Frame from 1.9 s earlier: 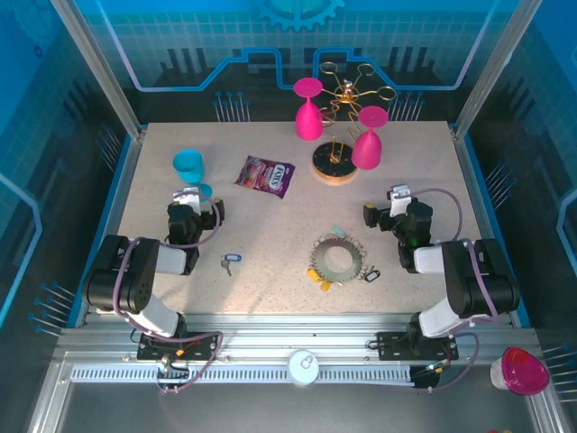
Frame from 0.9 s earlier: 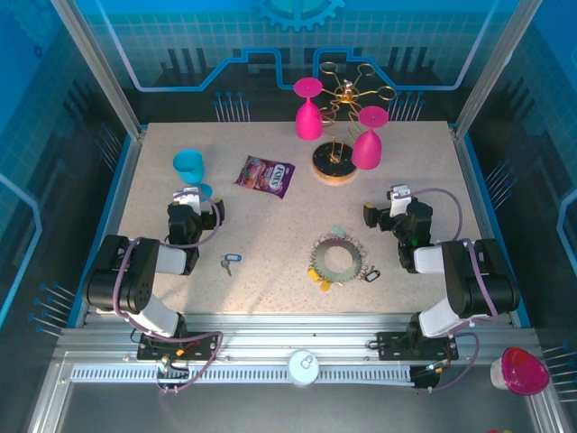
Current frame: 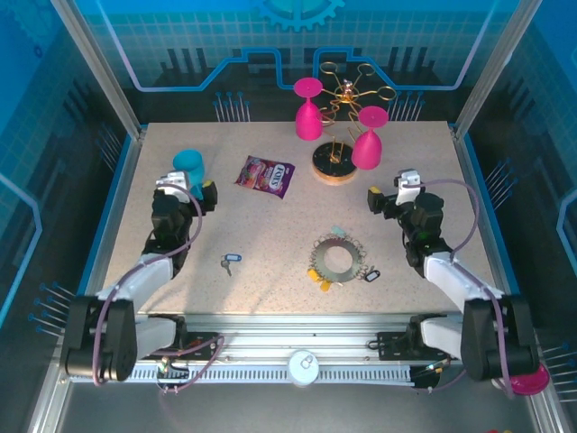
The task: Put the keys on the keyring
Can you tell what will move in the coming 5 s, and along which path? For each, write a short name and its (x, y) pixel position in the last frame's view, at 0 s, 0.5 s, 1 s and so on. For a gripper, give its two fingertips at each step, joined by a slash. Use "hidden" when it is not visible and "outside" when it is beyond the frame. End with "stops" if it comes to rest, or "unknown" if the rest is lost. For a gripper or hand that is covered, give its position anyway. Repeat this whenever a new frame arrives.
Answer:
robot's left gripper: (174, 185)/(207, 182) (208, 207)/(236, 204) (265, 241)/(293, 238) (275, 243)/(303, 237) stops
robot's right gripper: (374, 187)/(403, 182) (356, 219)/(379, 220) (360, 241)/(372, 241) (352, 234)/(359, 235) (353, 236)/(359, 236) (350, 235)/(356, 235) (350, 236)/(356, 236) (353, 227)/(359, 229) (351, 234)/(356, 236) (352, 238)/(356, 240) (352, 241)/(354, 241)

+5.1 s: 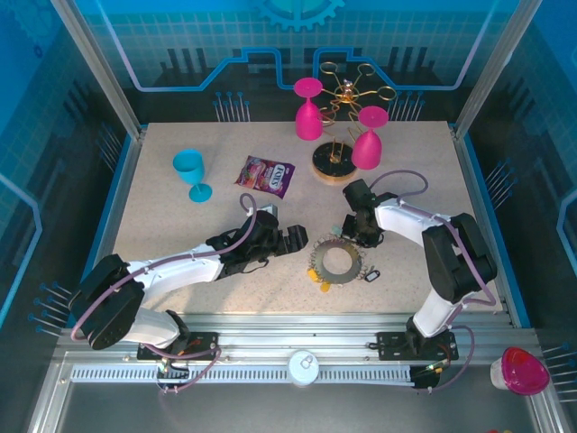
large metal keyring with tags: (337, 261) (336, 257) (332, 229) (314, 234) (300, 239) (294, 244) (292, 255) (290, 250) (293, 253) (291, 251) (289, 250)
robot's left gripper: (276, 242)/(303, 236) (269, 235)/(296, 228) (243, 206)/(274, 211) (271, 209)/(280, 222) (288, 228)/(290, 238) (289, 231)/(291, 241) (290, 237)/(290, 237) stops
robot's right gripper: (352, 241)/(354, 242) (350, 231)/(351, 231) (334, 216)/(335, 215) (308, 219)/(308, 219) (299, 228)/(300, 228) (293, 233)/(293, 232) (290, 235)/(290, 235) (306, 235)/(307, 226) (297, 238)/(297, 230) (294, 238)/(294, 233) (303, 236)/(304, 226)

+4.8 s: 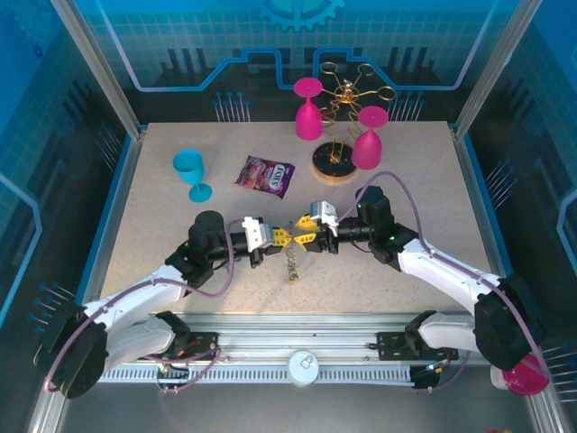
large metal keyring with tags: (291, 251) (286, 249) (286, 252) (287, 255) (288, 255) (288, 256) (264, 238) (240, 219) (216, 218) (206, 220) (206, 220)
robot's left gripper: (291, 238)/(291, 238) (284, 236)/(284, 236) (284, 240)/(284, 240) (284, 242)/(284, 242) (284, 242)/(284, 243) (285, 241)/(285, 242) (282, 236)/(282, 236) (245, 199)/(245, 199) (198, 200)/(199, 200) (192, 205)/(192, 205) (192, 205)/(192, 205)
robot's right gripper: (296, 239)/(297, 228) (302, 240)/(303, 231) (293, 243)/(293, 234) (290, 245)/(290, 238) (289, 242)/(289, 242) (288, 243)/(288, 242) (297, 241)/(300, 223) (296, 233)/(303, 223) (258, 252)/(267, 247) (232, 262)/(244, 257) (215, 261)/(228, 254)

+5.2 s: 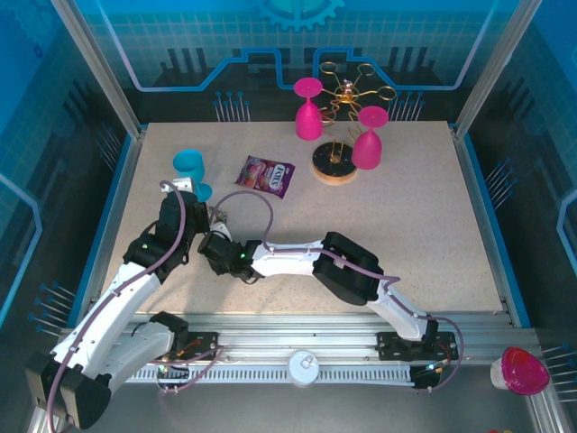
large metal keyring with tags: (206, 220) (236, 231) (265, 242) (286, 248) (287, 248) (286, 248) (286, 249) (287, 254) (287, 259) stops
key with blue tag: hidden hidden (327, 281) (333, 285) (332, 285) (332, 286) (330, 283) (314, 269) (299, 255) (295, 251) (295, 250)
robot's left gripper: (192, 205)/(192, 205) (197, 207)/(198, 207) (258, 227)/(258, 227) (275, 240)/(275, 240) (275, 240)/(275, 240) (275, 240)/(275, 240) (275, 239)/(275, 240) (278, 241)/(279, 241) (284, 245)/(284, 245) stops
robot's right gripper: (217, 258)/(226, 253) (256, 264)/(256, 264) (321, 271)/(322, 270) (327, 276)/(328, 276) (327, 279)/(329, 278) (328, 279)/(328, 279) (328, 277)/(329, 277) (319, 251)/(319, 251) (296, 246)/(297, 246) (290, 246)/(291, 246) (292, 243)/(292, 242)

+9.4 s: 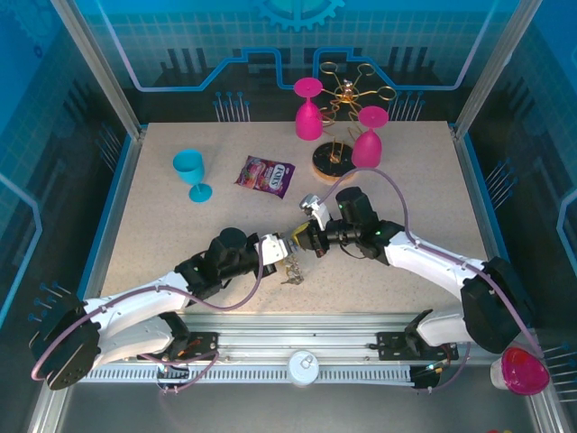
key with blue tag: (292, 245) (292, 246) (292, 246) (292, 245) (290, 244) (289, 244) (287, 243) (287, 243) (290, 236) (306, 249) (314, 259)
robot's right gripper: (293, 236)/(293, 236) (299, 238)/(299, 238) (294, 242)/(295, 242) (293, 240)/(293, 240) (292, 238)/(292, 238) (291, 236)/(291, 236) (289, 236)/(289, 236) (289, 236)/(289, 236) (294, 229)/(294, 228) (307, 238)/(307, 237) (311, 252)/(319, 246)

